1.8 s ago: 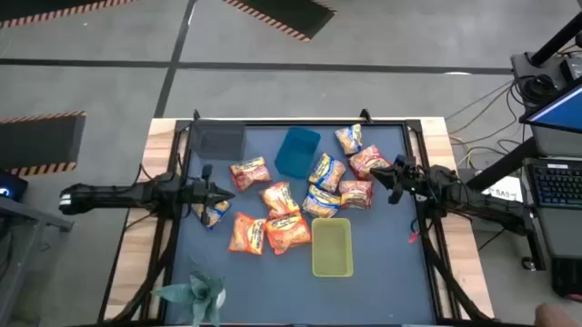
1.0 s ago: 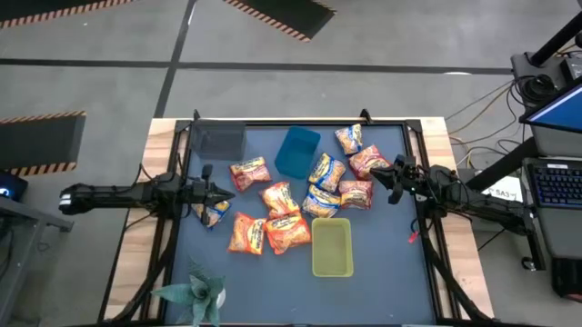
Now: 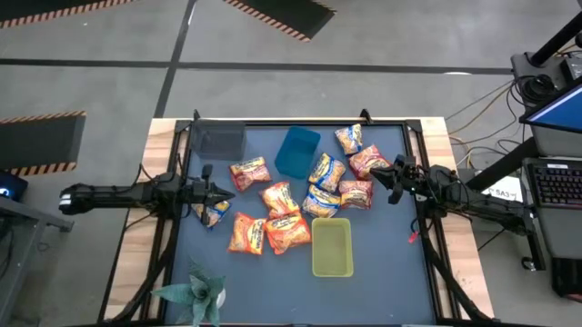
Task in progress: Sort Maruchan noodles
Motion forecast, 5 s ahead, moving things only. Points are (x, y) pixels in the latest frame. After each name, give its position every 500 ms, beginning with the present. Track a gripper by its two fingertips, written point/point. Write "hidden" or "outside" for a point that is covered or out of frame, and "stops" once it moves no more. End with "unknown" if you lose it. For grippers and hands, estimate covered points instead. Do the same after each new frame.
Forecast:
robot's left gripper: (235, 196)/(235, 196) (235, 196)/(235, 196) (235, 196)/(235, 196) (235, 196)/(235, 196) (235, 192)/(235, 192) (233, 187)/(233, 187) (215, 170)/(215, 170) (224, 175)/(224, 175) (222, 177)/(222, 177) (252, 182)/(252, 182) (263, 181)/(263, 181)
robot's right gripper: (367, 173)/(367, 173) (367, 173)/(367, 173) (367, 173)/(367, 173) (367, 173)/(367, 173) (367, 173)/(367, 173) (367, 173)/(367, 173) (369, 167)/(369, 167) (368, 165)/(368, 165) (363, 174)/(363, 174) (361, 190)/(361, 190) (364, 207)/(364, 207)

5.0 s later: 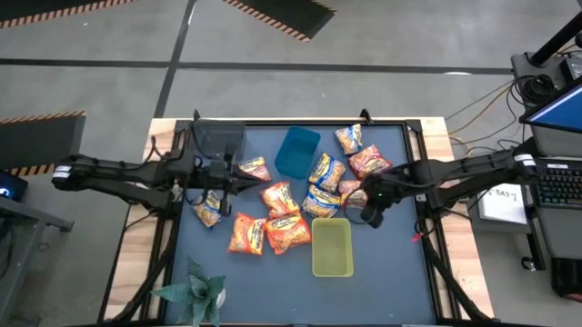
dark red noodle packet: (356, 194) (356, 194) (356, 194) (356, 194) (355, 193) (355, 193) (352, 192) (351, 190) (338, 192) (330, 219) (326, 235)
robot's right gripper: (364, 207)/(364, 207) (359, 208)/(361, 199) (357, 204)/(359, 194) (357, 198)/(357, 198) (352, 188)/(352, 188) (355, 198)/(359, 189) (355, 206)/(359, 191) (356, 199)/(357, 196) (348, 186)/(348, 186) (333, 217)/(333, 217) (330, 231)/(330, 231)

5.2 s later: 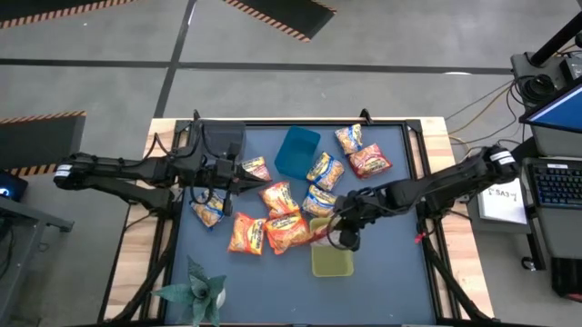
robot's left gripper: (265, 182)/(265, 182) (265, 183)/(265, 183) (265, 183)/(265, 183) (265, 183)/(265, 183) (265, 183)/(265, 183) (265, 183)/(265, 183) (265, 183)/(265, 183) (277, 194)/(277, 194) (281, 203)/(281, 206) (284, 197)/(284, 211) (283, 191)/(282, 205)
robot's right gripper: (335, 229)/(335, 228) (335, 218)/(335, 218) (322, 240)/(322, 240) (324, 238)/(324, 238) (320, 235)/(320, 235) (322, 228)/(322, 228) (322, 222)/(322, 222) (326, 206)/(326, 206) (335, 193)/(335, 193) (350, 186)/(350, 186) (353, 189)/(353, 189)

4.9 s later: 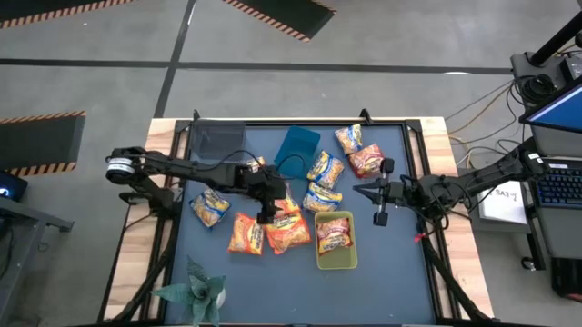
orange noodle packet: (279, 200) (279, 200) (280, 201) (281, 201) (279, 202) (278, 191) (238, 147) (220, 132) (214, 133) (212, 138) (211, 139)
robot's left gripper: (282, 193)/(281, 208) (280, 185)/(281, 198) (281, 186)/(284, 197) (283, 190)/(286, 200) (285, 195)/(285, 195) (286, 185)/(286, 185) (236, 128)/(236, 128) (210, 115)/(210, 115) (205, 120)/(205, 120) (208, 125)/(208, 125) (208, 128)/(208, 128)

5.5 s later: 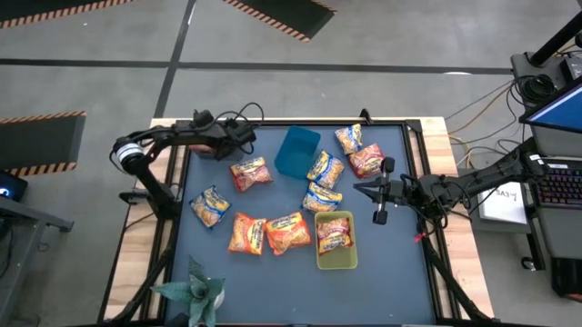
blue noodle packet: (326, 169) (326, 169) (326, 169) (326, 169) (326, 169) (326, 170) (330, 176) (334, 179) stops
robot's left gripper: (209, 127)/(211, 129) (225, 134)/(227, 137) (254, 155)/(255, 158) (291, 175)/(291, 178) (309, 179)/(310, 182) (309, 178)/(310, 181) (309, 178)/(310, 181) (315, 186)/(315, 189) (328, 183)/(328, 183) (326, 189)/(326, 189) (323, 190)/(323, 190)
robot's right gripper: (353, 186)/(353, 186) (354, 184)/(354, 184) (353, 182)/(353, 182) (346, 178)/(346, 178) (344, 167)/(344, 167) (331, 169)/(331, 169) (334, 181)/(334, 181) (353, 181)/(353, 181) (358, 180)/(358, 180) (349, 182)/(358, 178) (340, 182)/(350, 178)

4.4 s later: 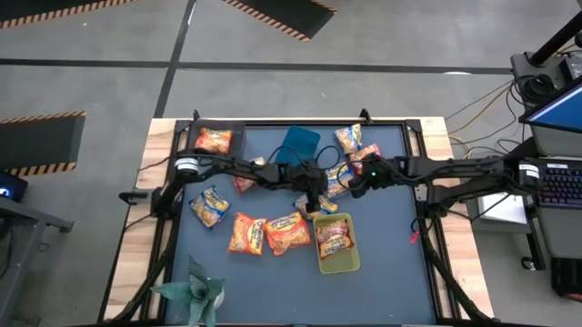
blue noodle packet: (337, 180) (336, 179) (333, 178) (333, 177) (334, 167) (327, 153) (318, 139) (309, 124) (306, 122) (303, 130) (303, 132)
robot's left gripper: (327, 189)/(327, 189) (323, 190)/(323, 190) (323, 190)/(323, 190) (323, 188)/(323, 188) (324, 180)/(324, 180) (306, 177)/(306, 177) (295, 173)/(295, 173) (284, 169)/(284, 169) stops
robot's right gripper: (353, 183)/(360, 179) (341, 181)/(351, 178) (331, 181)/(338, 179) (334, 179)/(336, 179) (337, 171)/(339, 170) (332, 151)/(334, 149) (314, 135)/(316, 133) (313, 132)/(315, 130) (309, 130)/(311, 127) (307, 136)/(308, 133) (306, 138)/(308, 135)

